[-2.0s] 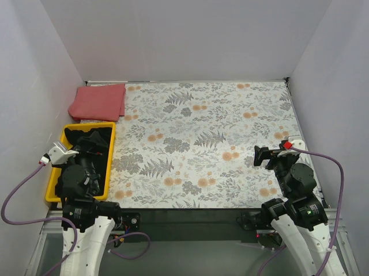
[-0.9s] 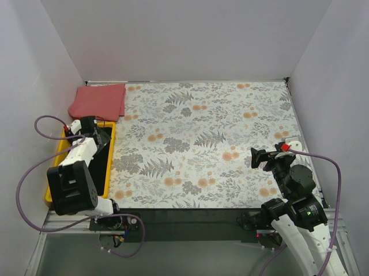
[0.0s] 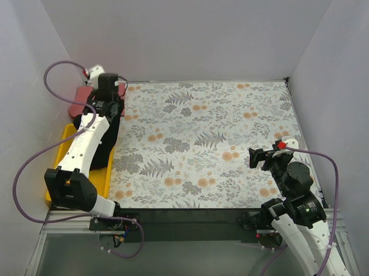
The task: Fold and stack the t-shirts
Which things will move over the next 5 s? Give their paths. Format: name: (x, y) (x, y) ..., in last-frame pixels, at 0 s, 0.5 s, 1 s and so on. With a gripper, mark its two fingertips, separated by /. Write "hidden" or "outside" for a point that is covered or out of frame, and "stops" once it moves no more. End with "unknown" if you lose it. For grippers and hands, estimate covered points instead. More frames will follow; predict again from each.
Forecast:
black t-shirt: (101, 133) (192, 103) (243, 140) (244, 141) (244, 141) (242, 141) (213, 137) (213, 137) (214, 137) (219, 139) (217, 139)
robot's left gripper: (111, 101)/(113, 99) (200, 81)/(204, 82) (194, 138)/(214, 143) (179, 126)/(195, 123) (185, 121)/(199, 121) (185, 125)/(186, 125) (141, 138)/(143, 138) (143, 139)/(144, 139) (143, 139)/(144, 139) (145, 139)/(146, 139) (138, 134)/(139, 134)
robot's right gripper: (250, 148)/(271, 144) (250, 147)/(272, 144) (250, 143)/(272, 141) (242, 149)/(261, 151) (244, 153)/(259, 159) (239, 157)/(251, 164) (244, 132)/(254, 140) (212, 133)/(224, 132) (199, 146)/(209, 141) (237, 133)/(237, 133) (274, 144)/(275, 144)

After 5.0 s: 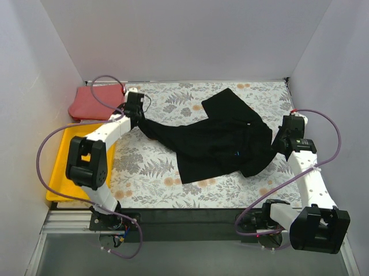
black t-shirt: (217, 139) (212, 127) (213, 130) (212, 131) (212, 131) (210, 132) (208, 136) (210, 138) (210, 133) (206, 119) (206, 119)
robot's left gripper: (137, 120)/(139, 120) (134, 90)/(146, 87) (158, 128)/(174, 126) (154, 156)/(169, 155) (158, 158)/(167, 157) (143, 159)/(145, 158) (136, 156)/(138, 155) (137, 151)/(138, 150) (133, 144)/(135, 143) (136, 131)/(137, 131) (137, 129)/(138, 129)
robot's right gripper: (278, 147)/(278, 147) (290, 147)/(290, 147) (279, 152)/(279, 152) (273, 153)/(273, 153) (271, 154)/(271, 154) (272, 154)/(272, 154) (264, 155)/(276, 159) (243, 149)/(250, 152) (233, 131)/(240, 134) (239, 115)/(247, 117) (232, 137)/(240, 137)

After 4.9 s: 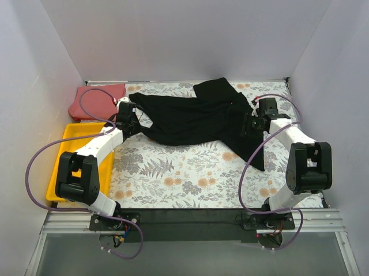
black t-shirt: (206, 119) (206, 119) (206, 119) (205, 127) (206, 133) (206, 134) (204, 131) (202, 128) stops
robot's left gripper: (137, 129)/(138, 128) (136, 130)/(138, 130) (136, 130)/(138, 130) (136, 130)/(138, 130) (136, 130)/(138, 130) (136, 130)/(138, 130) (133, 132)/(135, 131) (126, 132)/(128, 131) stops
robot's right gripper: (239, 135)/(247, 136) (222, 134)/(230, 134) (215, 146)/(221, 145) (207, 173)/(214, 171) (206, 191)/(215, 188) (224, 169)/(232, 168) (236, 155)/(243, 156) (234, 138)/(245, 139) (252, 171)/(263, 173) (252, 177)/(260, 179) (252, 178)/(253, 178)

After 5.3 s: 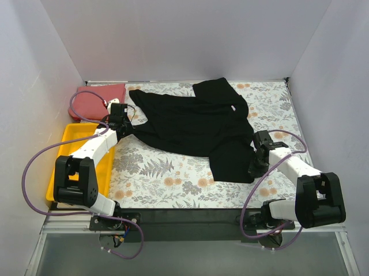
black t-shirt: (202, 126) (199, 113) (203, 98) (208, 105) (208, 134) (201, 152) (200, 150) (199, 151) (199, 153) (198, 155) (198, 157)
robot's left gripper: (128, 131)/(130, 130) (132, 109)/(133, 108) (109, 67)/(111, 66) (67, 47)/(69, 46) (130, 61)/(131, 61) (142, 107)/(143, 106) (141, 98)/(142, 98) (140, 95)/(141, 94) (138, 97)/(139, 97) (134, 100)/(135, 99) (133, 117)/(134, 117)
robot's right gripper: (252, 177)/(252, 177) (279, 103)/(279, 103) (331, 73)/(331, 73) outside (308, 22)/(308, 22) (264, 86)/(264, 86) (265, 88)/(265, 88) (269, 90)/(269, 90) (266, 102)/(266, 102) (264, 113)/(264, 113) (263, 133)/(263, 133)

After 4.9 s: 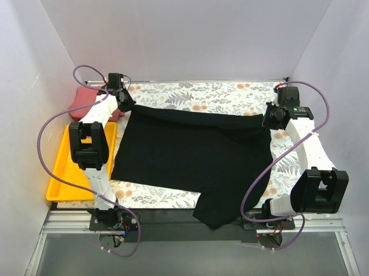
robot's left gripper: (133, 109)/(134, 108) (133, 126)/(135, 125) (130, 119)/(131, 118) (129, 128)/(131, 127) (124, 115)/(134, 109) (134, 110)/(140, 107) (137, 113)/(142, 111) (137, 113)/(141, 111) (136, 113)/(140, 111) (137, 110)/(143, 106) (132, 111)/(144, 105)
robot's right gripper: (264, 126)/(264, 126) (261, 149)/(261, 149) (261, 143)/(261, 143) (257, 157)/(261, 158) (259, 127)/(268, 131) (258, 119)/(264, 123) (256, 116)/(260, 120) (257, 118)/(257, 118) (265, 121)/(265, 121) (268, 119)/(268, 119) (265, 107)/(272, 110)

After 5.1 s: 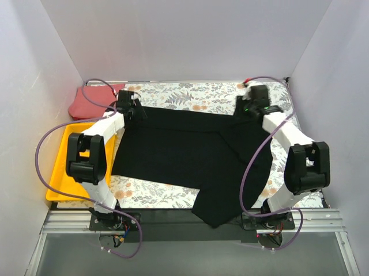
robot's left gripper: (133, 124)/(144, 118) (131, 142)/(145, 137) (131, 141)/(145, 136) (131, 141)/(145, 136) (132, 141)/(145, 137) (132, 142)/(146, 137) (132, 142)/(146, 137) (133, 142)/(146, 137) (134, 142)/(147, 138) (138, 134)/(151, 129) (137, 117)/(148, 111)
robot's right gripper: (234, 116)/(242, 116) (223, 143)/(234, 136) (232, 142)/(241, 134) (247, 122)/(259, 116) (237, 131)/(243, 127) (235, 139)/(239, 136) (239, 138)/(239, 138) (229, 143)/(229, 143) (213, 150)/(213, 150) (224, 128)/(232, 128) (262, 119)/(267, 123)

